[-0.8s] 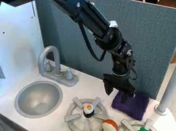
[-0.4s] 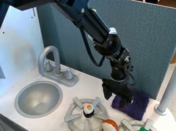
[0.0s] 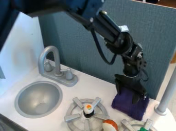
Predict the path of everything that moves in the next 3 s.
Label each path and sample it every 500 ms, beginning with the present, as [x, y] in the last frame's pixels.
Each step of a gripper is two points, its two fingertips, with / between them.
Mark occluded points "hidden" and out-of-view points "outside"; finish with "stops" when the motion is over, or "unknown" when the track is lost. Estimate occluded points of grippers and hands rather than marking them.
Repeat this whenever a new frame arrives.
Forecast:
purple cloth: [131, 103] [131, 103] [131, 103] [131, 101] [117, 96] [100, 91] [90, 88]
black robot gripper: [119, 95]/[134, 103] [119, 96]/[134, 106] [118, 98]/[132, 108] [117, 97]/[131, 107] [104, 93]/[118, 102] [88, 87]/[102, 96] [79, 84]/[92, 92]

